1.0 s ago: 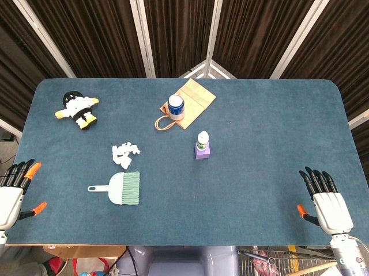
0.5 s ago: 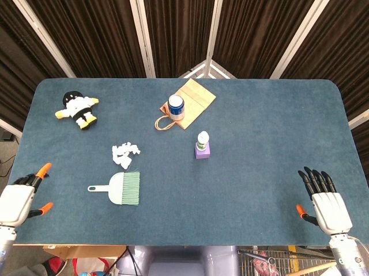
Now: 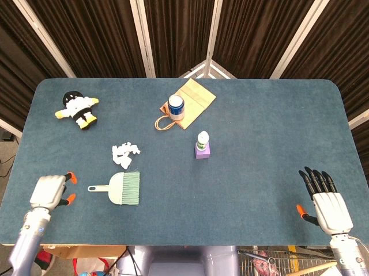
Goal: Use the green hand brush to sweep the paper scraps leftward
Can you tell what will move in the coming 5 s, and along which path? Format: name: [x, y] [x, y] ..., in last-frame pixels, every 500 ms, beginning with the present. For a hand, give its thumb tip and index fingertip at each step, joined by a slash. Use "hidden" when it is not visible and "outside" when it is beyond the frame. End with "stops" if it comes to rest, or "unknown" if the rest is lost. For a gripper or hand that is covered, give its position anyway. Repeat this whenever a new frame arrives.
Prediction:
green hand brush: [118, 188] [118, 188] [118, 188] [119, 185] [132, 160] [124, 155] [71, 145] [93, 148] [113, 158] [65, 148] [65, 136]
small white paper scrap: [134, 150] [134, 150] [134, 150] [134, 150] hidden hidden [97, 124] [104, 124] stops
crumpled white paper scrap: [125, 148] [125, 148] [125, 148] [125, 148] [125, 148] hidden [107, 144] hidden [107, 144] [93, 140] [87, 142]
crumpled white paper scrap: [117, 155] [117, 155] [117, 155] [117, 155] [117, 155] [116, 154] [104, 156] [101, 156] [101, 156] [95, 158] [89, 159]
crumpled white paper scrap: [125, 162] [125, 162] [125, 162] [125, 162] hidden hidden [118, 170] [120, 169] hidden [104, 155] [103, 156]
left robot hand: [75, 195]/[76, 183] [95, 195]/[97, 183] [102, 191]/[104, 183] [102, 185]/[104, 177] [115, 160]/[116, 151] [109, 156]/[111, 147] [53, 149]/[53, 141] [75, 151]/[76, 142] [96, 159]/[97, 151] [46, 152]/[46, 144] [45, 142]/[44, 134]

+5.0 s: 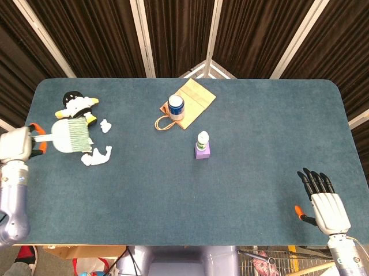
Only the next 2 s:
green hand brush: [65, 136] [104, 155] [55, 148] [68, 147] [119, 194]
crumpled white paper scrap: [89, 159] [89, 159] [71, 162] stops
crumpled white paper scrap: [103, 156] hidden [80, 150] hidden [78, 150]
left robot hand: [45, 142]/[44, 134] [89, 156]/[89, 149] [36, 154]/[35, 145] [48, 152]/[47, 143] [104, 201]/[103, 191]

